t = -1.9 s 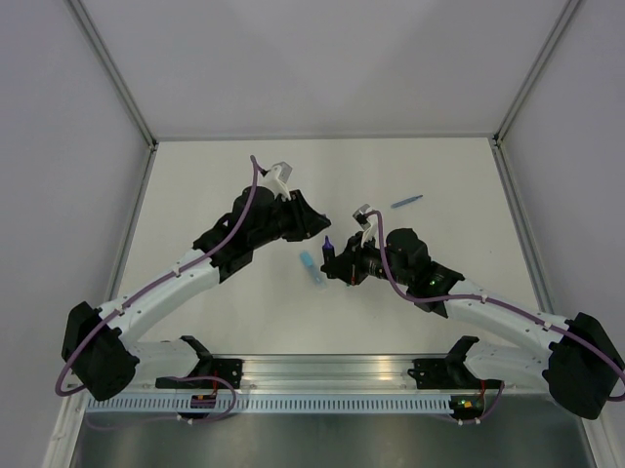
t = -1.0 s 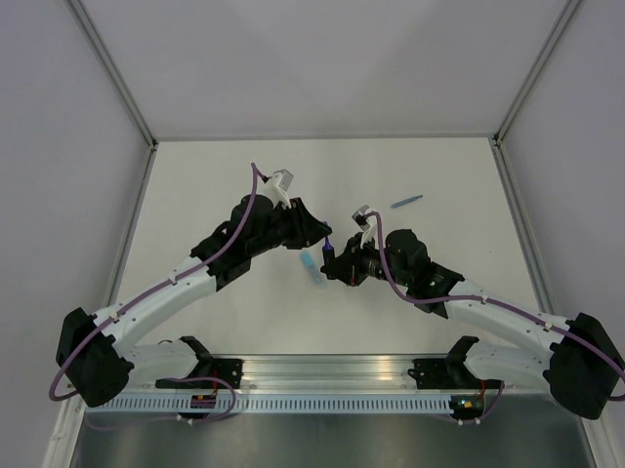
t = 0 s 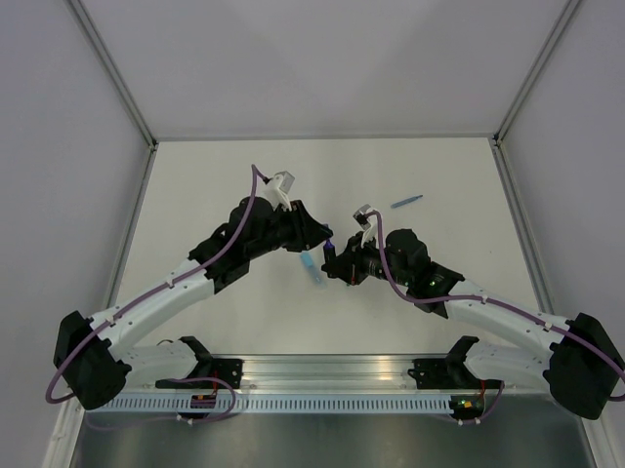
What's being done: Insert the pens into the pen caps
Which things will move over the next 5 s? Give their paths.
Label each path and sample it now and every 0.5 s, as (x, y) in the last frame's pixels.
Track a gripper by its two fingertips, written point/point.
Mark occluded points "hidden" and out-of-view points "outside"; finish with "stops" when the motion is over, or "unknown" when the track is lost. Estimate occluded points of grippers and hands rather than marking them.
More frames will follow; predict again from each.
black highlighter with purple tip: (330, 258) (330, 261) (332, 262) (333, 257) (324, 271) (319, 281) (318, 285) (322, 279) (326, 269) (326, 260) (325, 247)
purple highlighter cap: (325, 230) (326, 239) (328, 241) (331, 238) (322, 253) (316, 265) (315, 269) (319, 262) (321, 253) (319, 244) (317, 232)
robot's left gripper: (325, 232)/(331, 232) (326, 239)/(333, 240) (326, 246)/(337, 248) (321, 252)/(339, 260) (307, 224)/(326, 241) (321, 241)/(329, 255) (328, 257)/(329, 259) (336, 256)/(337, 259) (333, 243)/(333, 246) (331, 234)/(332, 237) (328, 220)/(329, 223)
robot's right gripper: (325, 265)/(325, 265) (326, 268)/(327, 267) (328, 267)/(329, 267) (328, 263)/(328, 262) (317, 280)/(317, 278) (312, 291)/(312, 290) (312, 294)/(312, 293) (318, 289)/(318, 288) (321, 273)/(321, 272) (323, 265)/(323, 264) (321, 251)/(321, 250)

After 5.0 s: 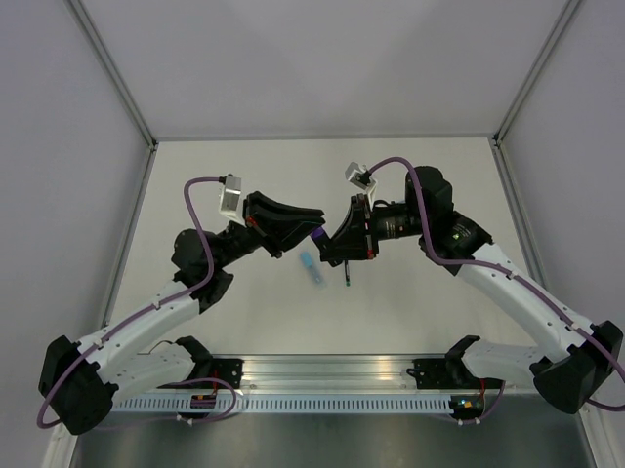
black highlighter with purple tip: (325, 246) (324, 241) (326, 235) (330, 227) (333, 213) (335, 241) (336, 261) (335, 263) stops
purple highlighter cap: (316, 231) (312, 222) (307, 222) (310, 213) (321, 197) (327, 225) (332, 246) stops
robot's left gripper: (328, 220)/(329, 223) (332, 219)/(332, 222) (327, 225)/(327, 228) (328, 218)/(336, 242) (274, 215)/(304, 218) (258, 240)/(284, 233) (274, 247)/(297, 241) (275, 246)/(298, 239) stops
robot's right gripper: (321, 250)/(321, 249) (319, 244)/(319, 243) (321, 239)/(321, 238) (320, 229)/(320, 228) (333, 210)/(334, 209) (338, 250)/(340, 250) (335, 263)/(336, 263) (334, 264)/(338, 263) (330, 260)/(338, 259) (385, 185)/(395, 190) (410, 188)/(418, 196)

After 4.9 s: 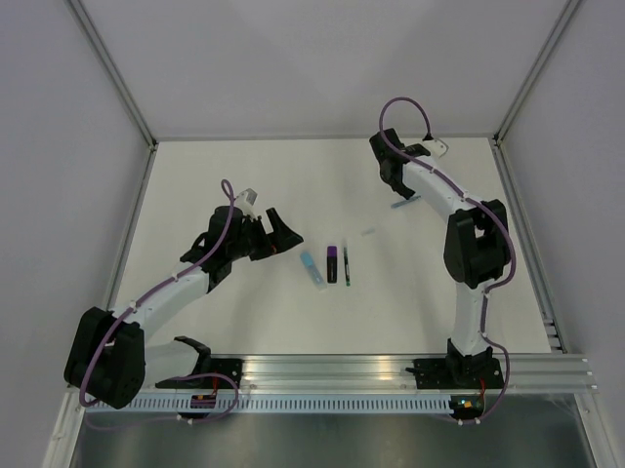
thin blue pen: (406, 202) (406, 202) (406, 202) (401, 203) (384, 209) (333, 229) (318, 244) (316, 244) (315, 247) (316, 246) (297, 232)
robot's left gripper: (279, 246)/(301, 239) (281, 246)/(303, 239) (282, 246)/(303, 239) (285, 245)/(305, 239) (308, 245)/(318, 250) (327, 256)/(330, 268) (323, 258)/(325, 269) (324, 260)/(325, 266) (324, 263)/(324, 263) (325, 263)/(325, 263) (305, 243)/(305, 243)
robot's right gripper: (406, 185)/(415, 192) (409, 200)/(416, 206) (404, 200)/(410, 205) (406, 204)/(406, 204) (383, 206)/(383, 206) (329, 233)/(329, 233) (318, 247)/(318, 247) (315, 247)/(315, 247) (310, 250)/(314, 246) (319, 231)/(329, 227) (380, 194)/(397, 194)

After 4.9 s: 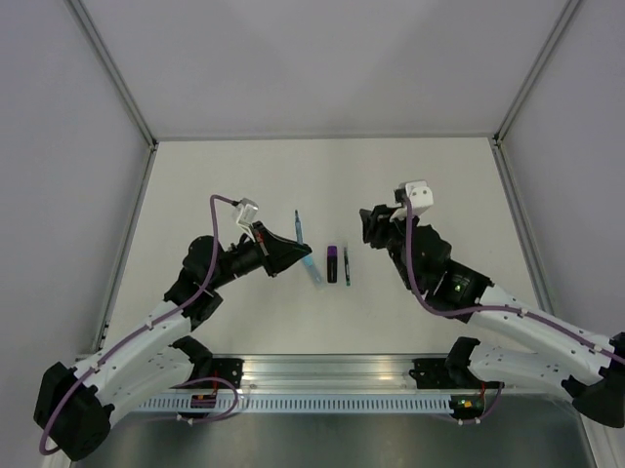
thin blue pen: (299, 233) (288, 229) (285, 229) (281, 229) (280, 229) (280, 228) (280, 228) (281, 228) (287, 231) (303, 243) (309, 249)
translucent blue pen cap: hidden (368, 232) hidden hidden hidden hidden hidden hidden (355, 148) (344, 173) (331, 194)
robot's left gripper: (310, 247)/(310, 247) (300, 242)/(300, 242) (294, 242)/(294, 242) (294, 242)/(294, 242) (293, 242)/(293, 242) (292, 242)/(292, 242) (292, 242)/(292, 242) (292, 241)/(292, 241) (297, 245)/(297, 245) (314, 258)/(314, 258) (319, 264)/(319, 264)
robot's right gripper: (362, 209)/(377, 206) (359, 191)/(377, 180) (362, 216)/(372, 188) (370, 238)/(367, 214) (367, 238)/(365, 218) (369, 241)/(367, 225) (368, 233)/(368, 233) (367, 230)/(367, 230) (358, 165)/(358, 165) (341, 167)/(341, 167) (330, 197)/(330, 197)

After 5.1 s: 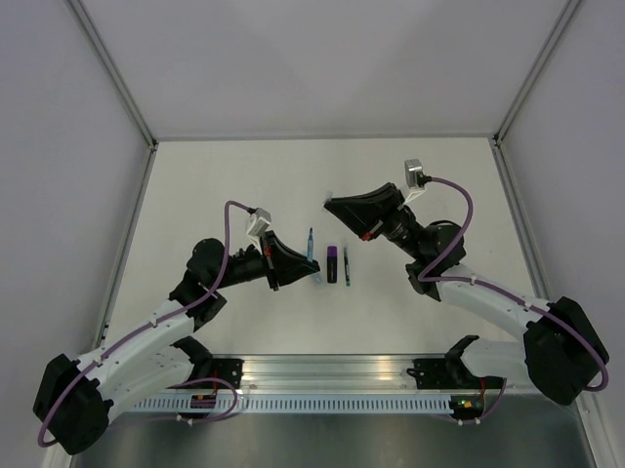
thin blue pen: (310, 250) (310, 250) (310, 250) (308, 249) (307, 249) (307, 250) (307, 250) (308, 252) (313, 259) (318, 262) (320, 260)
translucent blue pen cap: (328, 198) (318, 206) (313, 211) (309, 222) (307, 228) (307, 228) (308, 228) (308, 230) (315, 239) (322, 241) (325, 240)
robot's right gripper: (326, 201)/(326, 201) (313, 212)/(313, 212) (309, 214)/(309, 214) (307, 227)/(307, 227) (306, 234)/(306, 233) (301, 242)/(306, 225) (298, 231)/(305, 213) (304, 227)/(304, 227) (306, 234)/(306, 234) (319, 237)/(319, 237) (320, 238)/(320, 238)

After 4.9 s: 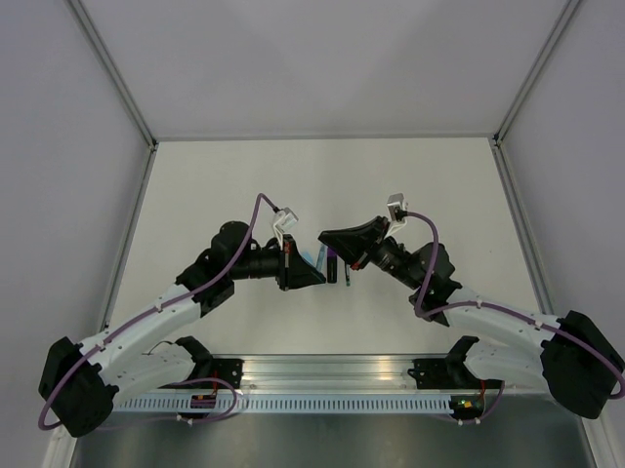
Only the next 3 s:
thin blue pen: (320, 260) hidden (350, 236) (365, 271) stops
translucent blue pen cap: (325, 240) hidden (348, 216) (364, 254) stops
robot's left gripper: (324, 274)/(324, 274) (324, 243)/(332, 251) (313, 245)/(331, 255) (288, 243)/(312, 246) (285, 242)/(310, 244) (284, 241)/(308, 245) (273, 234)/(294, 245)
robot's right gripper: (319, 237)/(319, 237) (306, 223)/(306, 223) (345, 206)/(345, 206) (363, 251)/(363, 251) (359, 249)/(371, 251) (362, 216)/(391, 220) (385, 227)/(413, 228)

